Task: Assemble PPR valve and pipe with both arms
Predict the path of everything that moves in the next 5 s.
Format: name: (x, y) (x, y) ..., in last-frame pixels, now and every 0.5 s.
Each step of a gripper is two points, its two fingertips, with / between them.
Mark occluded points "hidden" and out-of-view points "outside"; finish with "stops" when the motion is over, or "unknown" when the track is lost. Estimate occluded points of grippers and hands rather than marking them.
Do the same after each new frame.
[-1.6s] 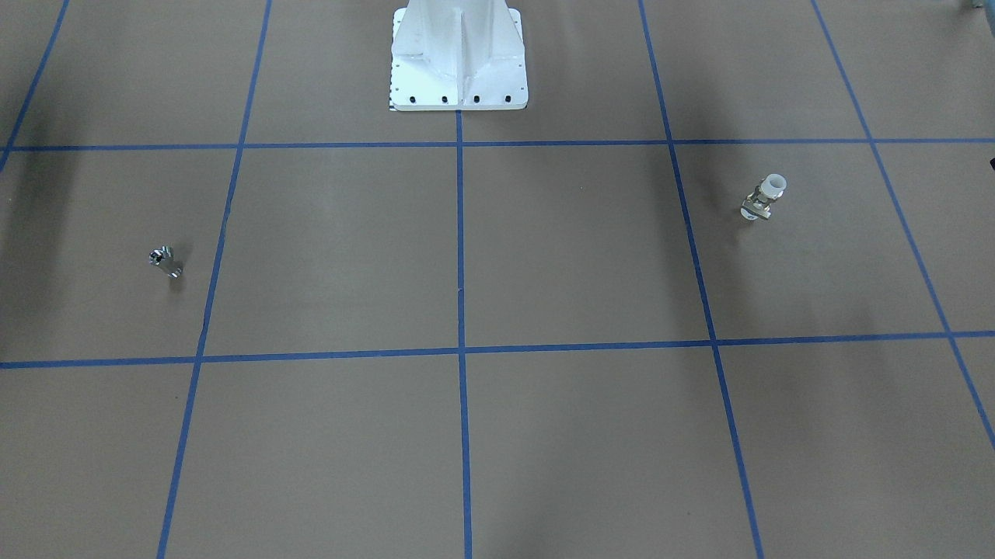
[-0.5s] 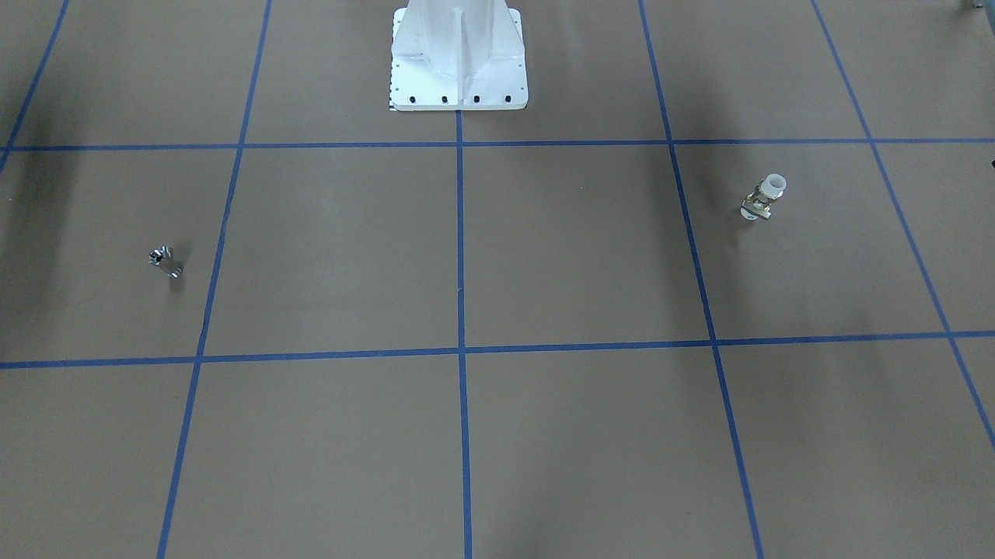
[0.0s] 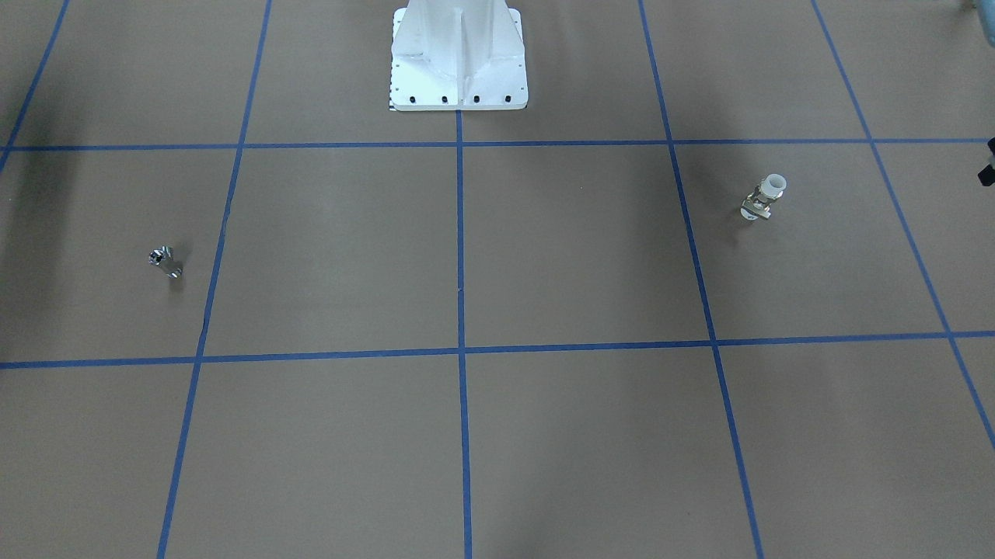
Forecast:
white and brass PPR valve: (762, 197) (762, 197) (762, 197) (762, 197) (762, 197) (762, 197) (762, 197) (762, 197) (763, 199) (743, 191) (623, 206)
robot's left gripper: outside/(986, 182) (938, 188)/(875, 180) (855, 178)/(797, 176) (818, 182)/(766, 180) (806, 188)/(755, 186) (797, 190)/(749, 188) (788, 192)/(750, 191) (786, 193)/(751, 192) (779, 194)/(754, 193) (764, 187)/(739, 186) (659, 181)/(630, 183)

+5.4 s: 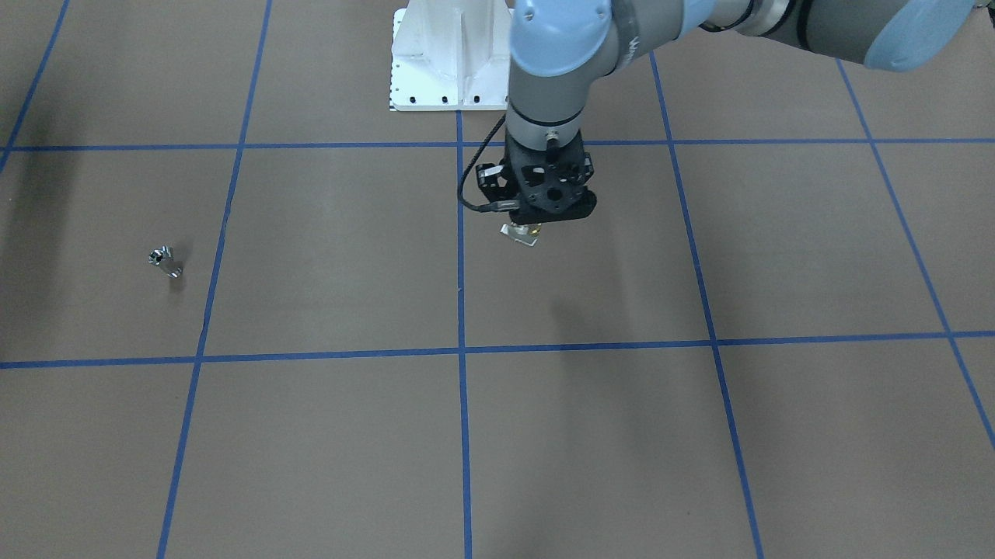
white and brass PPR valve: (524, 220) hidden hidden hidden hidden hidden hidden hidden hidden (454, 275) (454, 275)
robot's left gripper: (550, 206)/(520, 210) (493, 264)/(463, 266) (481, 281)/(453, 282) (476, 276)/(449, 277) (476, 274)/(449, 274) (475, 272)/(449, 272) (475, 272)/(448, 272) (485, 273)/(436, 273) (486, 271)/(429, 270) (549, 256)/(486, 253) (662, 236)/(599, 227)

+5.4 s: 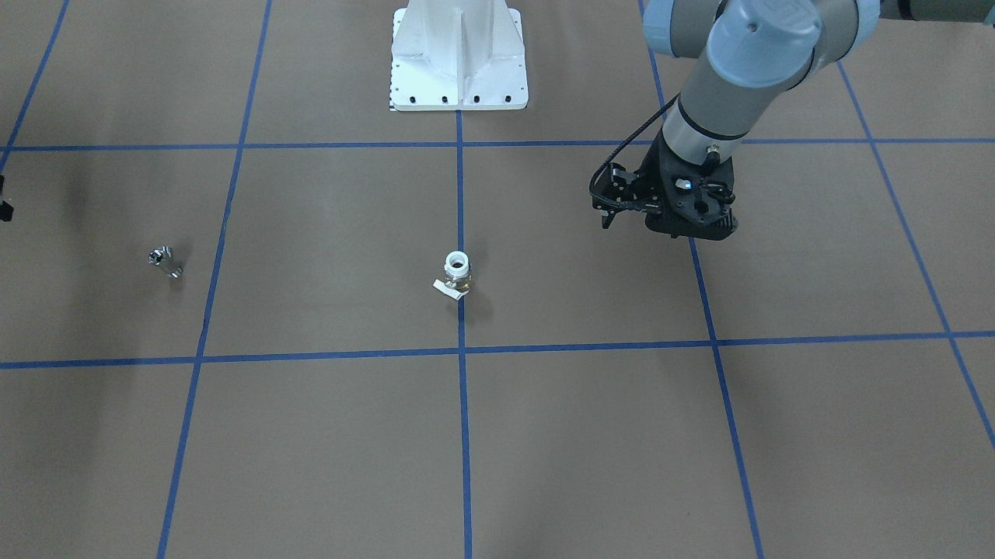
robot's right gripper: (76, 226)/(7, 236) (138, 238)/(74, 248) (161, 248)/(104, 257) (181, 255)/(121, 265) (192, 257)/(133, 267) (190, 256)/(138, 264) (186, 258)/(150, 264) (187, 259)/(152, 265) (187, 261)/(154, 266) (185, 262)/(155, 266) (177, 262)/(158, 265)

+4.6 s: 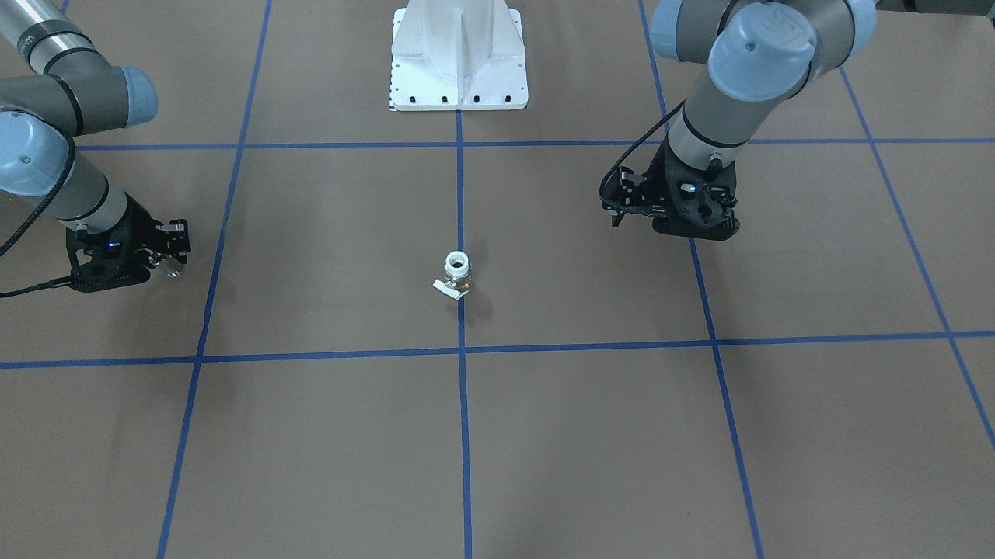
small chrome pipe fitting: (165, 261) (164, 261) (157, 261) (220, 265) hidden hidden hidden hidden hidden hidden hidden
robot's left gripper: (678, 230)/(617, 222) (677, 230)/(617, 222) (679, 229)/(618, 221) (724, 236)/(662, 225) (831, 234)/(767, 220) (855, 231)/(791, 216) (851, 232)/(788, 216) stops
robot's right gripper: (185, 262)/(155, 266) (176, 262)/(158, 265) (167, 260)/(148, 262) (224, 263)/(203, 264) (366, 261)/(346, 259) (462, 256)/(443, 254) stops

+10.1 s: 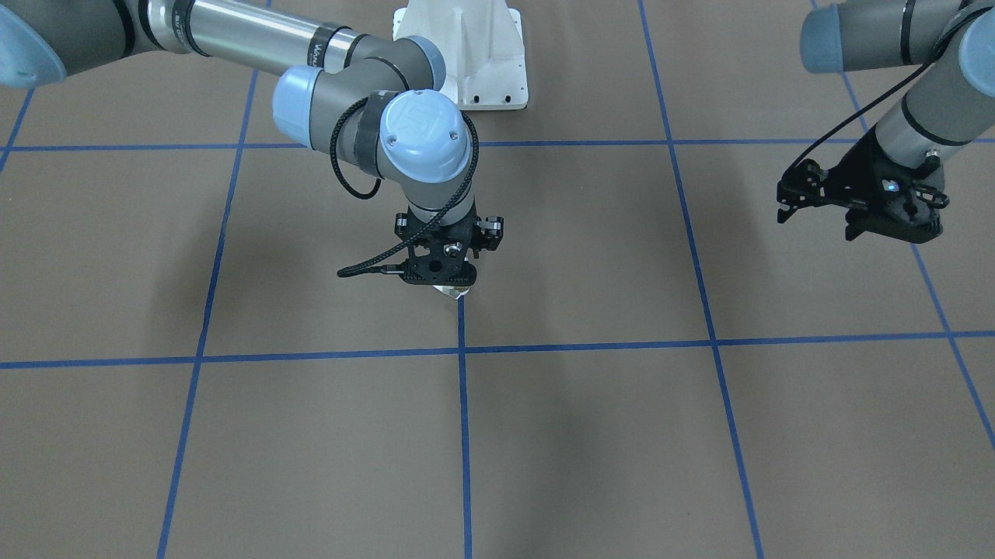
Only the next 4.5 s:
robot's left gripper: (848, 235)/(784, 219) (848, 235)/(784, 219) (848, 234)/(784, 217) (882, 232)/(816, 216) outside/(989, 219) outside outside stops
robot's right gripper: (476, 258)/(438, 257) (482, 257)/(436, 255) (471, 246)/(408, 247) (345, 239)/(272, 243) (69, 248)/outside outside outside outside outside outside

